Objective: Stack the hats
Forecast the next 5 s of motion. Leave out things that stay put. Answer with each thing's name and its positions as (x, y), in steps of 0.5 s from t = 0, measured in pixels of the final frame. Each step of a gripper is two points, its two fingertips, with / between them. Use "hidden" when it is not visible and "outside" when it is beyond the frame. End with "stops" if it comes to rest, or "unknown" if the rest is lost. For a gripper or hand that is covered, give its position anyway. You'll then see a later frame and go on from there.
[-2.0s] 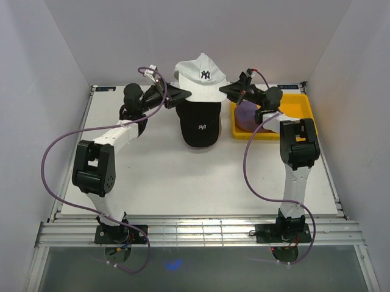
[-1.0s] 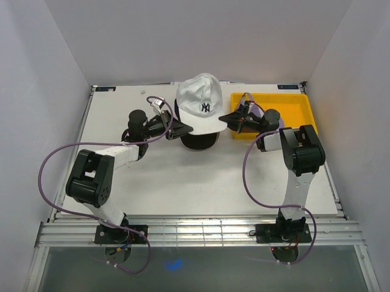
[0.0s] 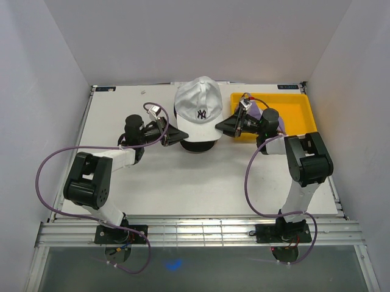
white NY cap: (198, 109) (198, 113) (197, 117) (197, 118) (197, 119) (198, 120) (198, 120) (200, 119) (203, 116) stops
robot's left gripper: (187, 136)/(188, 135) (186, 140)/(186, 139) (184, 143)/(185, 142) (184, 146)/(184, 145) (183, 147)/(184, 146) (183, 146)/(184, 146) (183, 148)/(184, 147) (180, 151)/(183, 148) (172, 158)/(179, 149) (171, 157)/(178, 148) (172, 150)/(179, 142)
robot's right gripper: (215, 126)/(215, 128) (213, 134)/(214, 137) (213, 137)/(214, 139) (213, 141)/(214, 142) (213, 141)/(214, 143) (213, 141)/(214, 143) (213, 142)/(214, 143) (214, 142)/(215, 143) (218, 140)/(223, 144) (222, 140)/(229, 145) (242, 110)/(252, 114)

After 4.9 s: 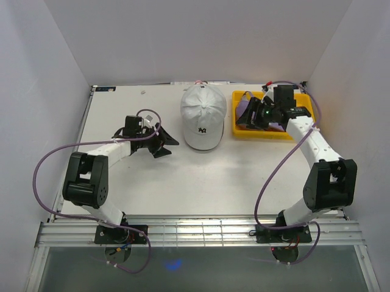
purple LA cap: (257, 116) (257, 116) (257, 116) (256, 111) (258, 89) (234, 73) (205, 68) (198, 67) (196, 67) (195, 71) (196, 71)
robot's left gripper: (171, 152)/(179, 143) (177, 148)/(184, 140) (179, 140)/(186, 133) (181, 136)/(188, 128) (183, 124)/(190, 115) (196, 114)/(199, 108) (203, 110)/(203, 109) (201, 105)/(199, 105) (198, 114)/(194, 114) (200, 114)/(196, 114) (203, 123)/(200, 118)
robot's right gripper: (236, 123)/(245, 127) (249, 100)/(262, 104) (247, 110)/(256, 113) (254, 100)/(254, 100) (266, 64)/(266, 64) (243, 40)/(243, 40) (215, 36)/(215, 36) (208, 37)/(208, 37) (207, 37)/(207, 37) (209, 40)/(209, 40) (211, 43)/(211, 43)

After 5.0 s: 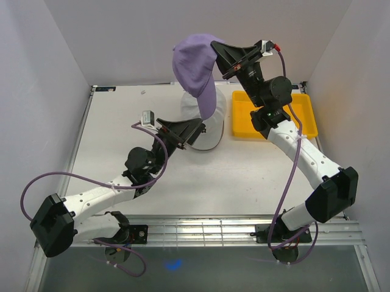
purple LA cap: (196, 71) (198, 72) (197, 75) (193, 80) (196, 89) (192, 90) (197, 81) (200, 77) (200, 76) stops
robot's left gripper: (204, 123)/(201, 118) (203, 120)/(199, 113) (180, 108)/(178, 103) (173, 95)/(177, 95) (177, 85)/(182, 84) (179, 81)/(181, 80) (190, 71)/(190, 71) (193, 61)/(193, 61) stops
robot's right gripper: (211, 42)/(211, 42) (213, 48)/(213, 48) (211, 52)/(211, 52) (205, 55)/(205, 55) (201, 59)/(201, 59) (205, 58)/(205, 58) (212, 56)/(211, 63) (223, 65)/(223, 77) (224, 72)/(226, 81) (210, 81)/(214, 83) (207, 87)/(211, 88)

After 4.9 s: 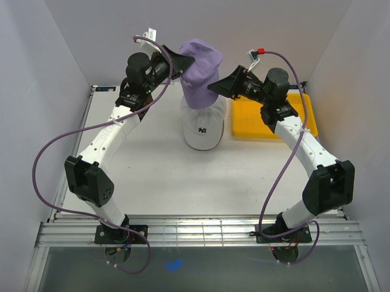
purple LA cap: (200, 73) (200, 73) (202, 68) (204, 62) (203, 72) (203, 75) (202, 74) (201, 70) (202, 67) (205, 70) (208, 82)
robot's left gripper: (194, 58)/(194, 58) (194, 58)/(194, 58) (180, 49)/(194, 44) (164, 73)/(175, 65) (176, 95)/(184, 85) (180, 98)/(187, 88) (182, 99)/(189, 89) (183, 88)/(186, 83) (184, 82)/(185, 80) (187, 86)/(188, 84) (188, 98)/(189, 96)
robot's right gripper: (207, 86)/(211, 87) (206, 89)/(206, 90) (201, 76)/(201, 76) (213, 69)/(213, 69) (211, 81)/(211, 81) (210, 81)/(210, 81) (210, 81)/(210, 81) (210, 78)/(210, 78) (212, 75)/(212, 75) (217, 80)/(217, 80) (219, 94)/(219, 94)

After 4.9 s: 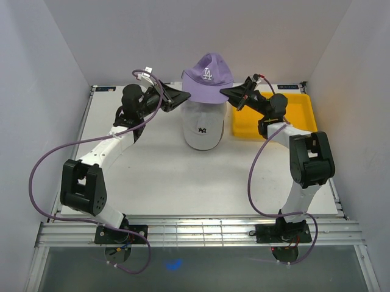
purple LA cap: (208, 80) (207, 94) (206, 101) (205, 108) (203, 111) (202, 113) (203, 115) (202, 115) (202, 115) (202, 114) (201, 112)
robot's left gripper: (188, 95)/(189, 94) (188, 111)/(188, 110) (186, 124)/(187, 123) (186, 131)/(187, 130) (186, 136)/(186, 135) (186, 140)/(186, 139) (184, 141)/(185, 140) stops
robot's right gripper: (219, 91)/(219, 91) (218, 107)/(218, 107) (216, 118)/(216, 118) (216, 125)/(216, 125) (215, 129)/(215, 129) (215, 132)/(215, 132) (218, 135)/(220, 138) (221, 136)/(224, 142) (216, 132)/(219, 137) (215, 135)/(216, 136) (215, 134)/(216, 135)

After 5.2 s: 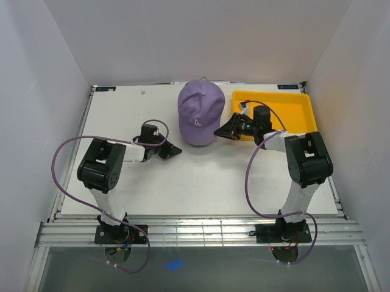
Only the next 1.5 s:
yellow tray: (274, 116) (274, 116) (281, 113) (285, 112)
robot's left gripper: (181, 151)/(181, 151) (178, 151)/(178, 151) (179, 140)/(179, 140) (180, 124)/(180, 124)
robot's right gripper: (215, 133)/(216, 134) (217, 131)/(218, 132) (228, 140)/(228, 140) (229, 141)/(229, 141)

